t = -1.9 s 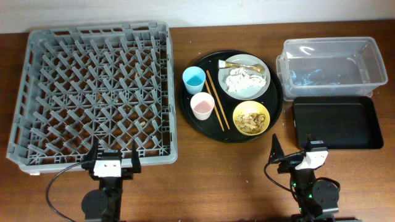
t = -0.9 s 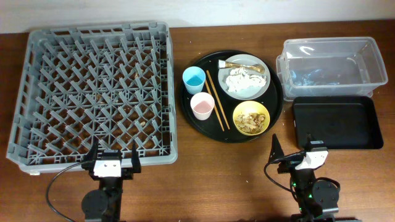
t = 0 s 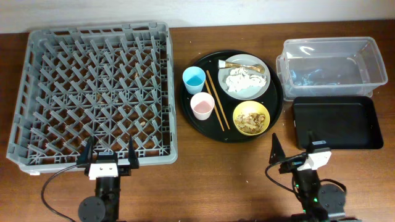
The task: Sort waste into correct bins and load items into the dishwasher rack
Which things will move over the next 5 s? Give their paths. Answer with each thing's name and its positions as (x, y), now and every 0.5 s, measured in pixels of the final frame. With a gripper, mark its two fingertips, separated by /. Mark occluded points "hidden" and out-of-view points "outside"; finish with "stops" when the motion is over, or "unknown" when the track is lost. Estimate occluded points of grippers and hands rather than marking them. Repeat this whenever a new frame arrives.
crumpled white napkin: (244, 81) (244, 81) (244, 81) (243, 83) (269, 72) (294, 62) (315, 54) hidden hidden (301, 80) (301, 80)
gold wrapper: (241, 66) (241, 66) (241, 66) (241, 66) (241, 66) (241, 66) (241, 66) (241, 66) (240, 67) (265, 61) (302, 54)
robot's left gripper: (92, 137)/(128, 136) (75, 113)/(118, 113) (83, 84)/(121, 87) (95, 89)/(129, 91) stops
robot's right gripper: (275, 134)/(308, 129) (280, 104)/(319, 93) (249, 61)/(277, 54) (225, 83)/(250, 78) (239, 82)/(256, 82) (250, 79)/(250, 79) (311, 52)/(311, 52) (262, 33)/(290, 41) (235, 54)/(254, 67) (243, 69)/(243, 69) (331, 42)/(331, 43)

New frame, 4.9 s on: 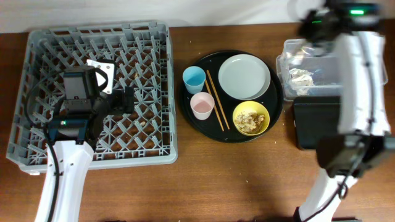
gold wrapper: (300, 52) (308, 64) hidden hidden (308, 64) stops
yellow bowl: (251, 118) (251, 118) (251, 118) (251, 118) (251, 118) (252, 116) (255, 111) (275, 109) (300, 109) (325, 108) (332, 113)
food scraps: (251, 122) (251, 122) (251, 122) (251, 122) (251, 122) (252, 120) (255, 116) (276, 118) (301, 121) (326, 125) (331, 132)
robot's right gripper: (314, 36)/(314, 36) (302, 53)/(323, 66) (248, 86)/(274, 88) (230, 111)/(245, 110) (227, 117)/(236, 116) (233, 119)/(238, 119) (238, 118)/(238, 117) (287, 100)/(287, 100) (318, 103)/(318, 103) (332, 102)/(332, 102) (343, 105)/(343, 106)

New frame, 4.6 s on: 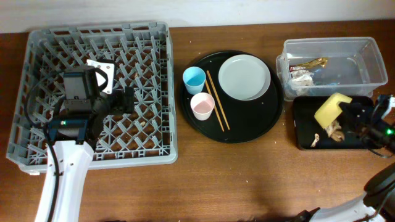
yellow bowl: (332, 110) (332, 114) (332, 118) (292, 115) (249, 112) stops
robot's left gripper: (95, 89)/(129, 91) (95, 89)/(129, 91) (95, 89)/(129, 91) (95, 89)/(129, 91) (95, 89)/(129, 91) (95, 89)/(129, 91) (95, 89)/(129, 91) (95, 89)/(129, 91) (119, 84)/(149, 90) (130, 84)/(158, 91) (131, 86)/(157, 85)
robot's right gripper: (341, 104)/(341, 104) (343, 105)/(343, 105) (340, 110)/(340, 110) (253, 93)/(253, 93) (234, 116)/(234, 116) (221, 93)/(236, 91) (216, 88)/(232, 88) (214, 90)/(233, 90) (210, 94)/(227, 94) (206, 106)/(219, 105) (209, 103)/(210, 103)

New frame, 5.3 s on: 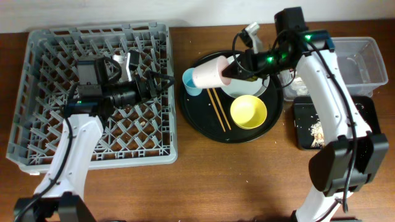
pink cup: (211, 73) (189, 79) (170, 86) (161, 78) (152, 79) (151, 94) (154, 107) (157, 121) stops
blue cup: (194, 81) (194, 81) (194, 81) (194, 81) (194, 81) (194, 81) (194, 81) (194, 81) (203, 74) (213, 66) (213, 63)
robot's left gripper: (160, 87)/(173, 80) (172, 94)/(175, 81) (173, 93)/(174, 81) (167, 77)/(169, 72) (131, 70)/(148, 63) (139, 105)/(159, 103) (142, 121)/(167, 120) (124, 77)/(156, 71) (123, 75)/(155, 69) (135, 73)/(165, 67) (185, 62)/(199, 54)
robot's right gripper: (223, 74)/(223, 74) (198, 80)/(198, 80) (175, 87)/(175, 87) (185, 81)/(192, 81) (240, 84)/(262, 89) (244, 86)/(269, 90) (237, 86)/(263, 89) (197, 78)/(218, 83) (207, 85)/(209, 86) (210, 85)/(210, 85) (222, 64)/(222, 64)

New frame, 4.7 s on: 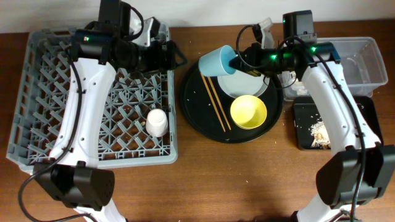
yellow bowl: (249, 112) (249, 112) (249, 112) (249, 112) (249, 112) (249, 112) (249, 112) (249, 112) (244, 106) (219, 78) (194, 50)
blue cup: (217, 62) (208, 64) (201, 62) (194, 59) (195, 59) (169, 69) (154, 83) (156, 93) stops
robot's left gripper: (161, 67)/(187, 60) (194, 64)/(200, 53) (197, 69)/(197, 59) (197, 68)/(197, 61) (197, 66)/(199, 63) (155, 70)/(169, 67) (139, 94)/(157, 96) (139, 79)/(160, 80) (211, 91)/(229, 95) (229, 113)/(238, 115) (175, 50)/(175, 50)
robot's right gripper: (229, 64)/(230, 65) (220, 65)/(220, 65) (210, 57)/(210, 57) (205, 64)/(205, 64) (206, 65)/(208, 66) (229, 67)/(246, 74) (239, 80)/(261, 86) (242, 81)/(261, 86) (302, 84)/(330, 95) (300, 91)/(328, 101) (301, 90)/(328, 100)

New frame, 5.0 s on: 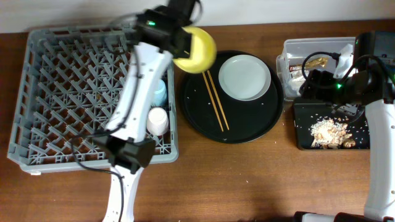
yellow bowl: (194, 50) (149, 40) (130, 40) (129, 34) (130, 33) (134, 34) (136, 33) (152, 46) (154, 51) (155, 55) (155, 55)
robot's left gripper: (175, 50)/(175, 50) (121, 33)/(121, 33) (118, 41)/(118, 41) (126, 39)/(126, 39) (115, 35)/(115, 35) (130, 39)/(130, 39) (125, 36)/(125, 36) (138, 47)/(151, 48) (168, 42)/(195, 44) (217, 78)/(233, 78) (219, 86)/(227, 85)

